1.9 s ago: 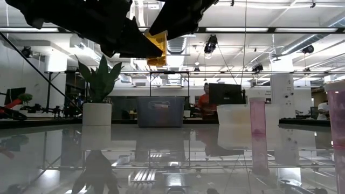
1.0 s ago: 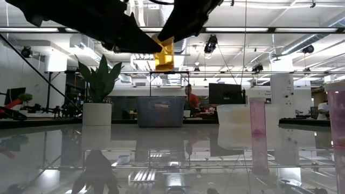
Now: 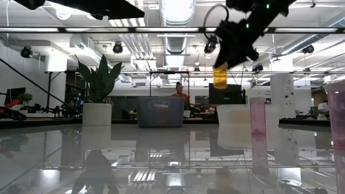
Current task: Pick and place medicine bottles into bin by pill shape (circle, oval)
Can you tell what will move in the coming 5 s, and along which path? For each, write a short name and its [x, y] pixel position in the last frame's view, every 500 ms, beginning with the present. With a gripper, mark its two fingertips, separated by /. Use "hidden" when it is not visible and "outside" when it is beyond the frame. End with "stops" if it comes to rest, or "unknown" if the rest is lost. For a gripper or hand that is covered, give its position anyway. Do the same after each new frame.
orange medicine bottle: [220, 75] [232, 89] [240, 99] [241, 105] [243, 110] [245, 112] [247, 114] stops
robot's left gripper: [138, 14]/[142, 13] [137, 15]/[142, 15] [137, 18]/[142, 19] [137, 19]/[142, 20] [137, 19]/[142, 20] [137, 18]/[142, 19] [137, 17]/[143, 19] [137, 17]/[143, 17] [143, 18]/[147, 8] [173, 16]/[182, 2] [198, 7]/outside
robot's right gripper: [214, 68]/[221, 71] [230, 86]/[239, 87] [235, 93]/[244, 94] [232, 98]/[241, 99] [238, 104]/[247, 104] [236, 104]/[248, 105] [233, 85]/[243, 88] [229, 54]/[235, 63] [240, 35]/[238, 43] [249, 14]/[241, 22] [244, 10]/[239, 17]

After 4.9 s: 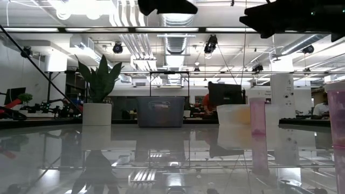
pink medicine bottle: [258, 116] [258, 116] [258, 116] [258, 116] [258, 116] [258, 116] [258, 116] [258, 116] [258, 116] [243, 89] [186, 61]
robot's left gripper: [195, 9]/outside [209, 12]/outside [223, 21]/[240, 5] [234, 36]/[256, 18] [241, 75]/[264, 68] [240, 76]/[263, 68] [244, 96]/[268, 92] [249, 102]/[272, 99] [253, 102]/[265, 101] [242, 78]/[249, 77] [186, 51]/[191, 50]
robot's right gripper: [243, 12]/[238, 19] [248, 2]/[243, 9] outside outside/[249, 0] outside/[249, 4] outside/[249, 3] outside/[249, 4] outside/[249, 3] outside/[248, 4] outside/[247, 8] [252, 7]/[246, 14]

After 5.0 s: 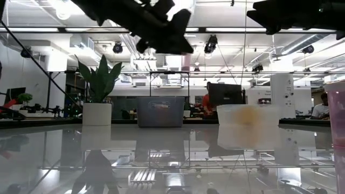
pink medicine bottle: [186, 61] [180, 79] [175, 97] hidden hidden hidden hidden hidden hidden hidden hidden
robot's left gripper: [186, 51]/[191, 50] [168, 73]/[173, 72] [171, 90]/[176, 89] [172, 97]/[177, 97] [172, 100]/[176, 100] [171, 100]/[178, 100] [176, 78]/[183, 77] [176, 15]/[181, 10] outside stops
robot's right gripper: [252, 7]/[246, 14] [250, 10]/[245, 16] [250, 11]/[245, 17] [250, 11]/[245, 17] [249, 12]/[245, 17] [249, 12]/[245, 18] [249, 14]/[245, 19] [249, 15]/[244, 26] outside/[250, 18] outside [301, 29]/[298, 51]

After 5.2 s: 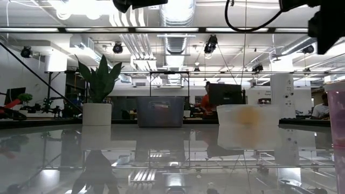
pink medicine bottle: [340, 114] [340, 114] [340, 114] [340, 114] [340, 114] [340, 114] [338, 110] [308, 85] [210, 49] [187, 68] [169, 86]
robot's left gripper: outside [159, 16]/[161, 14] [140, 6]/[139, 4] outside outside [122, 1]/outside [122, 1]/outside [112, 0]/outside outside stops
robot's right gripper: [324, 35]/[322, 53] outside outside [306, 14]/[332, 28] [325, 63]/outside [325, 92]/outside [338, 101]/outside [308, 72]/[319, 77] [199, 34]/[208, 41] [168, 44]/[174, 49] [175, 81]/[177, 83]

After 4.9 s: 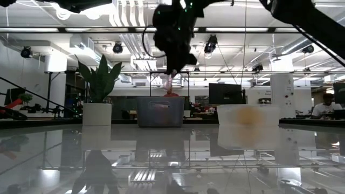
pink medicine bottle: [169, 82] [170, 98] hidden hidden hidden hidden hidden hidden hidden hidden hidden
robot's left gripper: outside outside outside outside outside outside outside outside [111, 1]/outside outside outside
robot's right gripper: [169, 73]/[172, 76] [176, 94]/[178, 95] [174, 106]/[175, 107] [171, 108]/[172, 109] [170, 108]/[172, 109] [169, 108]/[171, 109] [176, 84]/[180, 87] [180, 38]/[184, 47] outside outside outside

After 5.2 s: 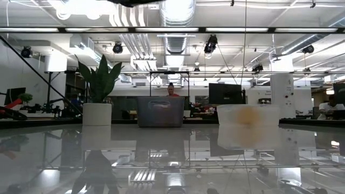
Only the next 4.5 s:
pink medicine bottle: hidden hidden hidden hidden hidden hidden hidden [321, 39] [249, 47] [208, 52]
robot's left gripper: outside [186, 17]/[184, 14] [193, 23]/[193, 21] [193, 24]/[193, 22] [193, 24]/[193, 22] [193, 23]/[192, 22] [169, 18]/[166, 16] [146, 12]/[143, 9] [135, 5]/[133, 1] [135, 5]/[132, 0]
robot's right gripper: outside outside outside outside outside outside outside [342, 27]/outside [242, 38]/[251, 44] [199, 44]/[206, 50]

